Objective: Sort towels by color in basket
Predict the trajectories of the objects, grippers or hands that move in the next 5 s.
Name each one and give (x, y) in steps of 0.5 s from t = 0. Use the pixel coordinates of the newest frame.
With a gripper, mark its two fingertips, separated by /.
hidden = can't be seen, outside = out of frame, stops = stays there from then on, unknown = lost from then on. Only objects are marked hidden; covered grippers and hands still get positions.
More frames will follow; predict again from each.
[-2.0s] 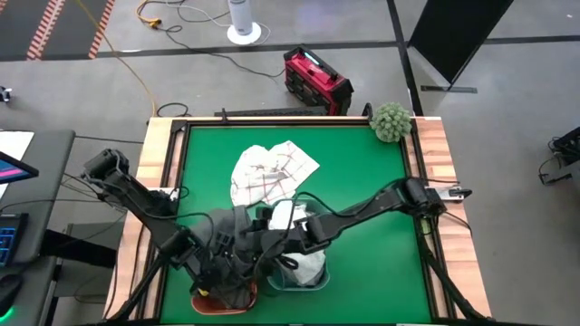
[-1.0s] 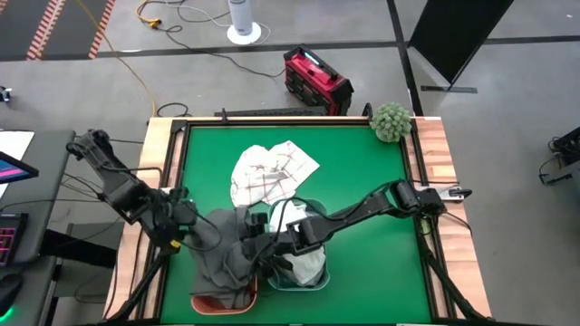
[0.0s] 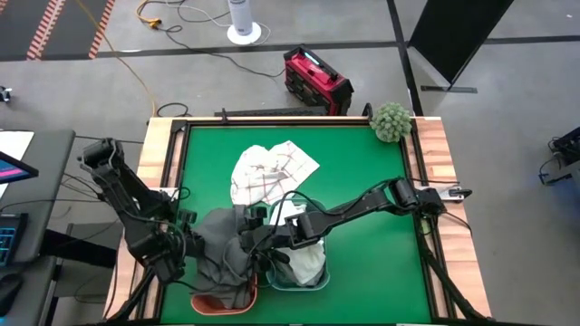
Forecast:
dark gray towel: (223, 254) (224, 253) (228, 253) (230, 256) (230, 259) (231, 251) (232, 244) stops
orange basket: (226, 266) (226, 266) (226, 266) (226, 266) (226, 267) (228, 259) (229, 252) stops
robot's left gripper: (199, 238)/(199, 240) (204, 244)/(204, 244) (226, 265)/(226, 265) (237, 265)/(237, 265) (238, 276)/(238, 276) (241, 250)/(241, 250) (238, 249)/(235, 257) (228, 256)/(221, 267) (240, 243)/(235, 254) (229, 226)/(225, 238) (234, 224)/(233, 236)
robot's right gripper: (239, 247)/(239, 231) (236, 251)/(235, 234) (234, 256)/(232, 239) (249, 263)/(247, 245) (256, 254)/(255, 237) (254, 241)/(255, 224) (257, 240)/(259, 223) (255, 238)/(258, 221) (246, 255)/(248, 238) (247, 259)/(247, 242) (248, 269)/(247, 251)

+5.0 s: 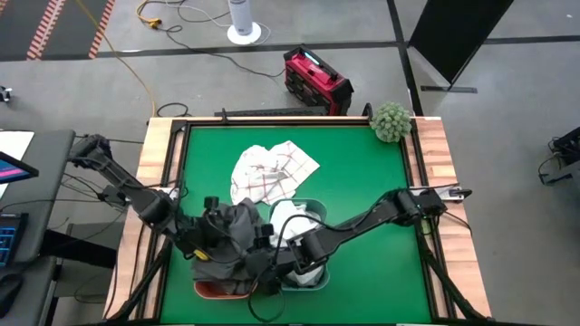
robot's left gripper: (234, 224)/(233, 236) (233, 241)/(229, 253) (241, 214)/(240, 226) (250, 196)/(249, 207) (250, 212)/(250, 213) (215, 249)/(215, 249) (217, 248)/(217, 248) (220, 252)/(219, 254) (217, 244)/(209, 257) (236, 231)/(233, 244) (236, 234)/(233, 247)
robot's right gripper: (248, 269)/(247, 251) (259, 252)/(260, 234) (260, 243)/(261, 226) (259, 244)/(260, 226) (259, 244)/(260, 227) (251, 248)/(253, 230) (230, 259)/(230, 240) (229, 255)/(230, 238) (234, 255)/(234, 238) (239, 258)/(238, 241) (239, 256)/(238, 239)

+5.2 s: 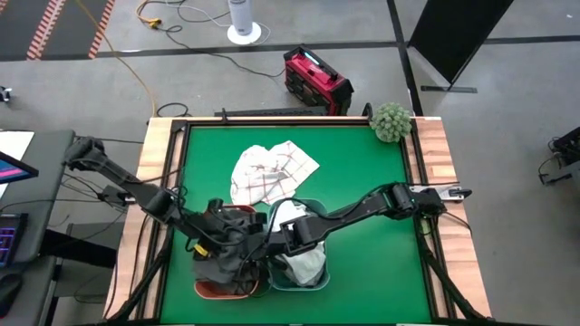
robot's left gripper: (233, 232)/(230, 245) (227, 236)/(220, 250) (226, 272)/(216, 282) (226, 277)/(216, 283) (225, 263)/(214, 272) (235, 236)/(231, 249) (229, 244)/(224, 257) stops
robot's right gripper: (240, 256)/(240, 239) (243, 255)/(243, 238) (246, 254)/(245, 237) (246, 254)/(245, 237) (244, 253)/(244, 237) (247, 250)/(247, 232) (257, 246)/(258, 229) (264, 240)/(263, 224) (263, 244)/(261, 228) (260, 237)/(260, 221) (260, 241)/(260, 239)

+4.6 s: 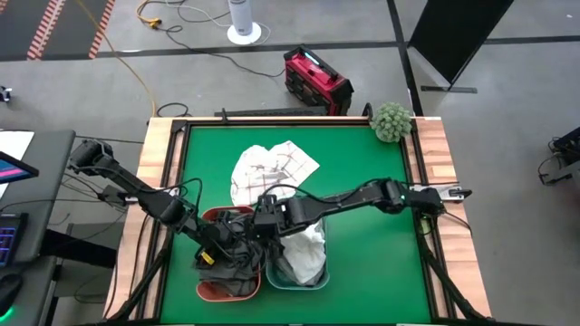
robot's left gripper: (232, 245)/(228, 258) (232, 245)/(228, 258) (233, 246)/(229, 258) (231, 244)/(227, 256) (231, 243)/(227, 256) (231, 243)/(227, 255) (232, 243)/(227, 255) (232, 243)/(227, 255) (234, 245)/(228, 258) (227, 243)/(219, 258) (235, 224)/(231, 240)
robot's right gripper: (260, 239)/(259, 223) (258, 245)/(258, 245) (241, 253)/(241, 251) (244, 246)/(243, 244) (247, 249)/(244, 236) (263, 246)/(261, 227) (257, 244)/(254, 226) (241, 249)/(238, 231) (241, 252)/(238, 234) (242, 250)/(240, 233) (248, 244)/(247, 224)

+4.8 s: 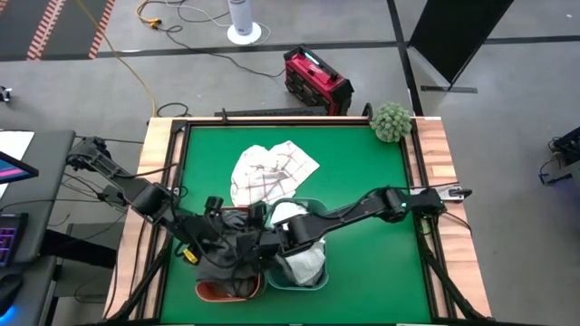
white checked towel: (270, 173) (270, 173) (270, 173) (270, 173) (270, 173) (270, 175) (273, 178) (276, 185) (303, 223) (330, 262) (308, 243)
robot's left gripper: (231, 232)/(225, 248) (241, 230)/(236, 246) (241, 217)/(240, 231) (238, 186)/(240, 202) (246, 192)/(248, 208) (246, 196)/(248, 212) (245, 196)/(246, 212) (242, 194)/(243, 209) (228, 187)/(230, 202) stops
robot's right gripper: (243, 244)/(242, 226) (275, 227)/(277, 208) (276, 195)/(279, 178) (266, 163)/(272, 149) (267, 180)/(271, 166) (266, 186)/(268, 177) (274, 180)/(274, 179) (272, 180)/(272, 178) (306, 225)/(305, 222) (338, 247)/(336, 245) (282, 175)/(282, 173)

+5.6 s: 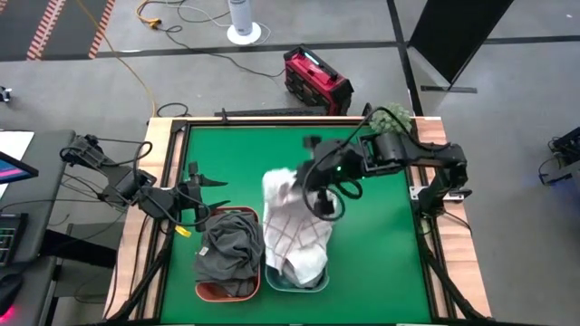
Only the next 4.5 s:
white checked towel: (295, 217) (293, 237) (298, 244) (301, 242) (302, 242) (303, 242) (302, 241) (301, 241) (299, 242) (295, 244)
robot's right gripper: (290, 182)/(290, 180) (288, 271)/(287, 270) (284, 266)/(283, 264) (293, 232)/(293, 230) (290, 243)/(289, 237) (295, 235)/(294, 218) (326, 228)/(323, 212) (358, 220)/(359, 204) (336, 227)/(335, 218) (300, 237)/(300, 234)

